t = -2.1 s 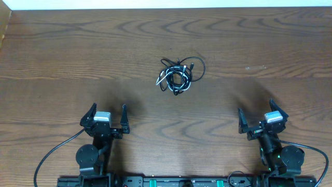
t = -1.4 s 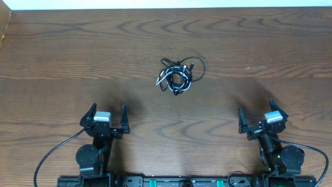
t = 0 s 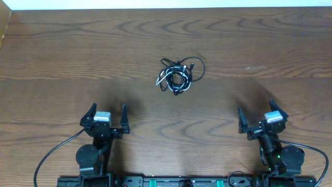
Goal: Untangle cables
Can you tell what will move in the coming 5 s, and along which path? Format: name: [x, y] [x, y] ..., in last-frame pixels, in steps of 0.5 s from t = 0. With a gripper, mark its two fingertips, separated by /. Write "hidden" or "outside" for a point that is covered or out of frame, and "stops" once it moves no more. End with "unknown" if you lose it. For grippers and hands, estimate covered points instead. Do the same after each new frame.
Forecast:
robot's left gripper: [98, 104]/[125, 107] [98, 104]/[125, 107] [98, 104]/[125, 107] [98, 104]/[125, 107] [99, 105]/[126, 107] [104, 83]/[130, 87] [121, 68]/[148, 75] [130, 68]/[156, 76] [132, 70]/[157, 77] [129, 70]/[155, 76] [130, 67]/[155, 68]
robot's right gripper: [239, 109]/[268, 101] [239, 109]/[268, 101] [239, 109]/[268, 101] [239, 109]/[268, 101] [239, 109]/[268, 101] [239, 109]/[267, 101] [239, 109]/[267, 101] [239, 109]/[267, 101] [233, 112]/[260, 101] [230, 111]/[254, 99] [208, 76]/[225, 69]

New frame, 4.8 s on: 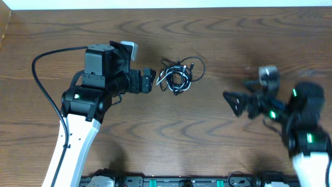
black cable: [181, 75] [181, 75] [179, 75] [177, 75] [179, 64] [184, 49] [182, 61] [181, 70] [182, 53] [190, 46] [184, 51]
white cable: [174, 77] [174, 77] [174, 77] [173, 76] [174, 69] [179, 59] [178, 74] [176, 78] [187, 72] [206, 65] [197, 77]
robot's left gripper: [129, 69]/[155, 73] [131, 70]/[156, 68] [97, 72]/[122, 65] [93, 75]/[118, 67] [103, 69]/[127, 62] [129, 47]/[148, 48] [160, 47]/[174, 53] [172, 41]/[180, 47] [155, 25]/[155, 25] [140, 9]/[140, 9] [130, 4]/[131, 5]
robot's right gripper: [223, 92]/[242, 83] [190, 58]/[205, 51] [167, 80]/[174, 80] [165, 85]/[169, 85] [173, 76]/[173, 76] [188, 64]/[188, 64] [188, 74]/[188, 74] [184, 79]/[184, 79] [199, 74]/[199, 74] [220, 69]/[220, 69] [216, 77]/[216, 77]

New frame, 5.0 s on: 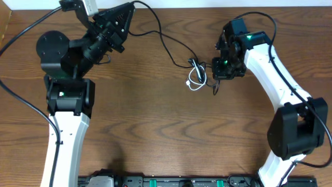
black cable: [184, 51] [174, 65] [168, 72] [166, 73] [166, 73] [165, 72] [175, 67] [181, 69] [173, 86] [164, 87] [153, 78]
white cable: [197, 77] [188, 82] [182, 85] [179, 85] [180, 85] [181, 84] [200, 73] [211, 71] [197, 89] [188, 94] [184, 92]
robot's left gripper: [130, 4]/[131, 5] [113, 19]/[113, 19] [129, 37]/[130, 36] [129, 36]/[130, 35] [129, 36]/[130, 35] [124, 41]/[124, 40] [115, 58]/[116, 58] [97, 68]/[98, 68] [72, 73]/[72, 72] [101, 39]/[102, 39] [95, 15]/[96, 15]
robot's right gripper: [216, 77]/[216, 77] [211, 81]/[215, 81] [196, 66]/[207, 66] [172, 79]/[181, 79] [171, 81]/[177, 82] [172, 82]/[172, 82] [202, 55]/[202, 55] [245, 52]/[245, 52] [270, 58]/[270, 58] [229, 58]/[230, 59] [189, 63]/[198, 65]

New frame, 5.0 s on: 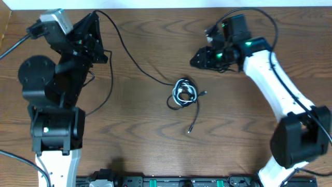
black cable: [153, 78] [153, 81] [153, 85] [152, 87] [153, 90] [153, 92] [151, 92] [151, 90] [153, 86] [163, 84] [172, 82]
white cable: [184, 92] [178, 93] [172, 93] [168, 94] [167, 95] [165, 96] [162, 95] [167, 89] [173, 81] [184, 74] [194, 70]
robot's left gripper: [95, 15]/[96, 15] [101, 15]/[102, 15] [104, 17]/[105, 17] [105, 20]/[106, 20] [107, 27]/[108, 26] [109, 31]/[110, 31] [109, 33]/[110, 33] [110, 35]/[111, 34] [119, 45]/[120, 45] [119, 64]/[137, 57] [142, 56]/[160, 56]
robot's right gripper: [189, 63]/[198, 65] [174, 72]/[183, 74] [163, 78]/[172, 81] [162, 80]/[168, 82] [164, 84]/[172, 81] [164, 86]/[169, 83] [166, 84]/[166, 84] [164, 82]/[164, 82] [183, 73]/[183, 73] [201, 61]/[201, 61] [202, 63]/[202, 63]

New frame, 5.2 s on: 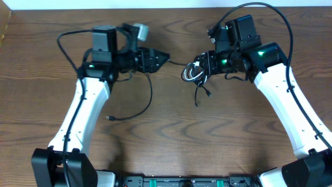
black cable: [173, 84] [173, 84] [176, 83] [181, 80] [184, 82] [183, 97] [183, 99] [183, 99] [183, 99] [184, 94] [184, 72]
white cable: [194, 72] [192, 73] [194, 71] [195, 64] [199, 64] [209, 81] [207, 84] [207, 84] [207, 84] [207, 81] [206, 72]
robot's left gripper: [157, 52]/[171, 56] [177, 61]/[188, 65] [190, 71]/[192, 72] [166, 55]/[166, 55] [149, 30]/[150, 30] outside [136, 32]/[145, 32] [172, 72]/[184, 75] [182, 87]/[193, 91] [185, 81]/[186, 81] [141, 15]/[142, 15]
robot's right gripper: [200, 64]/[200, 64] [198, 66]/[198, 66] [199, 65]/[199, 65] [222, 65]/[222, 65] [224, 69]/[224, 69] [222, 83]/[222, 83] stops

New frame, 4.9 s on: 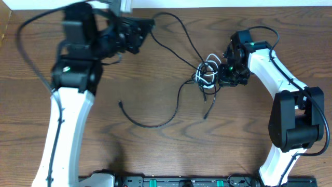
black cable: [185, 75] [178, 63] [155, 61] [150, 65] [167, 62] [199, 54] [223, 49] [224, 52] [224, 53] [224, 55] [216, 57]
white cable: [208, 73] [198, 70] [164, 59] [159, 69] [176, 67] [209, 56] [234, 50] [234, 58] [235, 57] [231, 61] [218, 66]
robot's left gripper: [150, 20]/[151, 20] [123, 3]/[124, 3] [130, 3]/[131, 4] [136, 7]/[137, 7] [141, 10]/[142, 10] [126, 28]/[126, 28] [114, 29]/[115, 29] [152, 47]/[167, 46] [180, 52]/[197, 48] [198, 56]/[200, 55] [167, 42]/[168, 42]
robot's right gripper: [221, 84]/[221, 84] [214, 84]/[220, 85] [199, 58]/[214, 57] [170, 52]/[183, 43] [175, 43]/[176, 43] [210, 18]/[210, 18] [251, 10]/[251, 10] [244, 13]/[244, 13] [244, 16]/[244, 16] [244, 17]/[244, 17] [263, 27]/[263, 27]

